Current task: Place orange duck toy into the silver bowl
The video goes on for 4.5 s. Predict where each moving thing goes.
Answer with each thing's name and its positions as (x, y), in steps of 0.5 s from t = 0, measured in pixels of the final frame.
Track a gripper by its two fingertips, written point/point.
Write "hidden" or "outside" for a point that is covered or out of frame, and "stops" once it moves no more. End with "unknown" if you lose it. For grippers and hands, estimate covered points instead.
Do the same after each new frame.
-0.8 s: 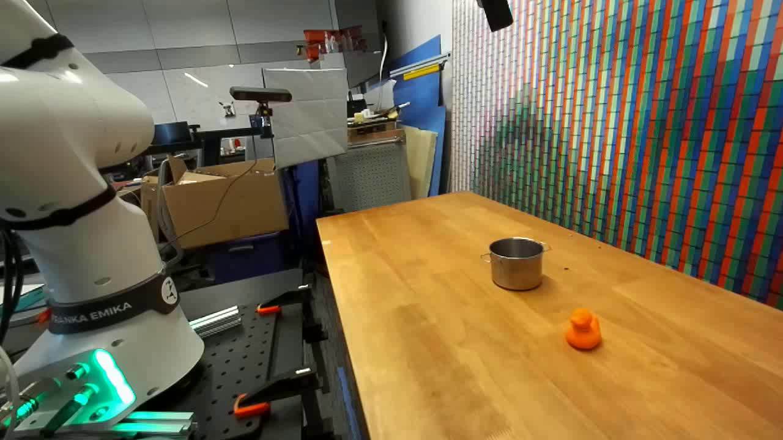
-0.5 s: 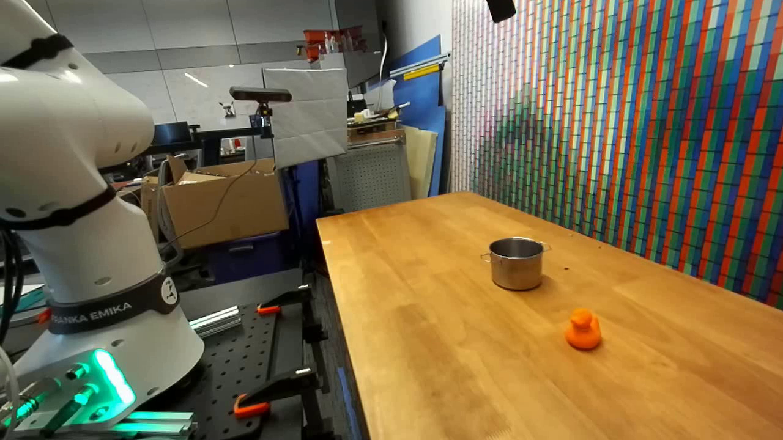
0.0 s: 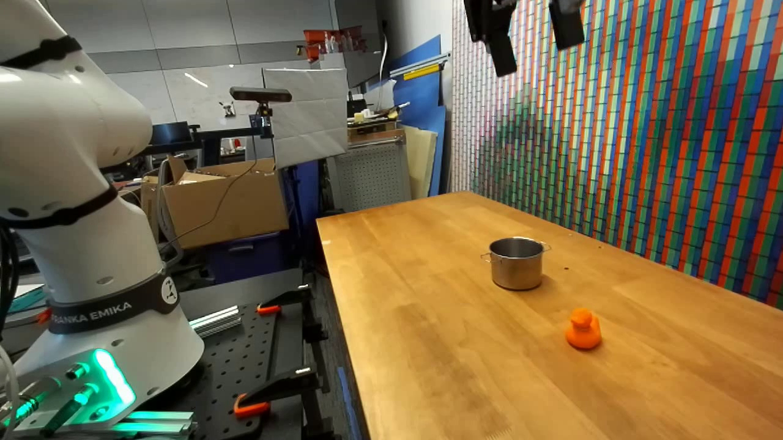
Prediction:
orange duck toy: (584, 330) (584, 330) (584, 330) (584, 330) (585, 321) (584, 308) (548, 240) (524, 231) (517, 260) hidden
gripper: (573, 43)/(511, 72) (593, 206)/(536, 191) (594, 289)/(540, 262) (599, 331)/(546, 300) (600, 358)/(570, 337) (596, 332)/(572, 317) (560, 256)/(540, 246) (522, 233)/(506, 222) (527, 234)/(496, 213) (568, 224)/(524, 203)

